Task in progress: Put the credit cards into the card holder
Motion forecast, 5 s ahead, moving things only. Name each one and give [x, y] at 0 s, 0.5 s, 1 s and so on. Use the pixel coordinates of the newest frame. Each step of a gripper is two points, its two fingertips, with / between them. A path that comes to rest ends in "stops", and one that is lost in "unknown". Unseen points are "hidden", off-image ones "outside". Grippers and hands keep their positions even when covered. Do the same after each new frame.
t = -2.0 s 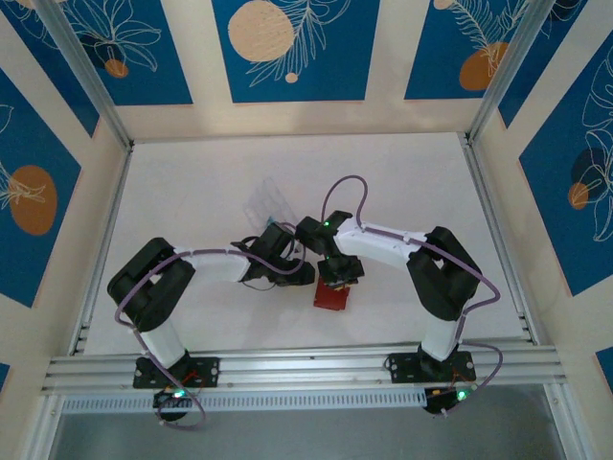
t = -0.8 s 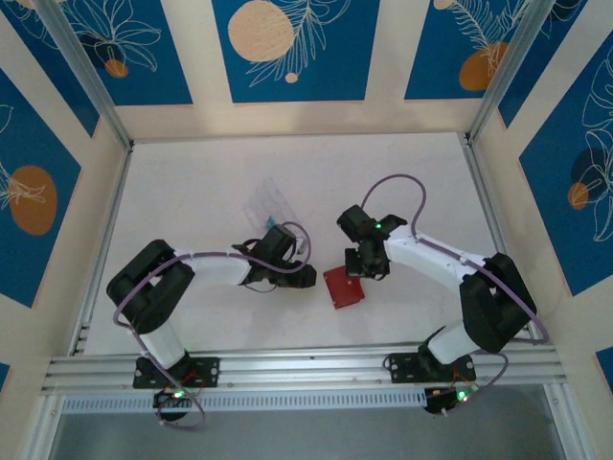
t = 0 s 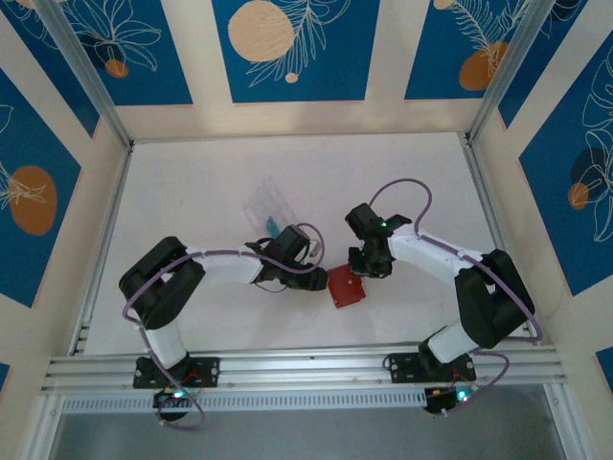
robot's right gripper: [359, 273]/[364, 273] [361, 274]/[361, 274] [355, 276]/[356, 276] [349, 278]/[349, 278] [344, 281]/[345, 281] [343, 281]/[343, 281] stops

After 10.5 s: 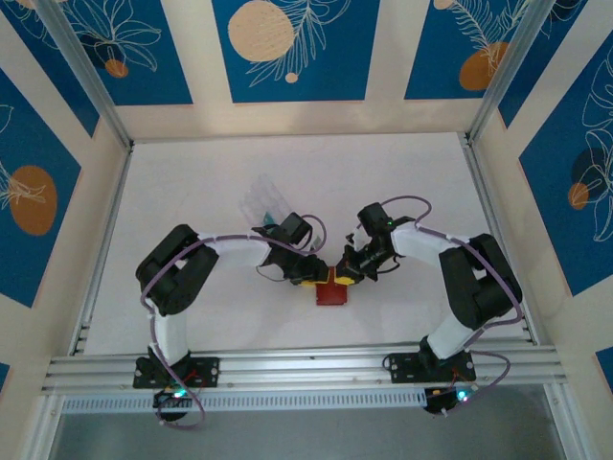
robot's left gripper: [317, 285]/[327, 284] [318, 285]/[327, 284] [318, 285]/[328, 283] [318, 285]/[327, 283] [317, 283]/[327, 282] [288, 250]/[306, 249] [218, 221]/[250, 218] [172, 225]/[208, 221] [163, 233]/[197, 228] [173, 218]/[206, 216] [181, 217]/[215, 218]
robot's right gripper: [336, 280]/[336, 280] [335, 282]/[336, 283] [335, 284]/[335, 284] [336, 285]/[336, 285] [331, 279]/[336, 281] [316, 241]/[338, 247] [359, 213]/[391, 221] [390, 229]/[424, 233] [391, 218]/[424, 219] [391, 213]/[422, 214] [389, 213]/[420, 213]

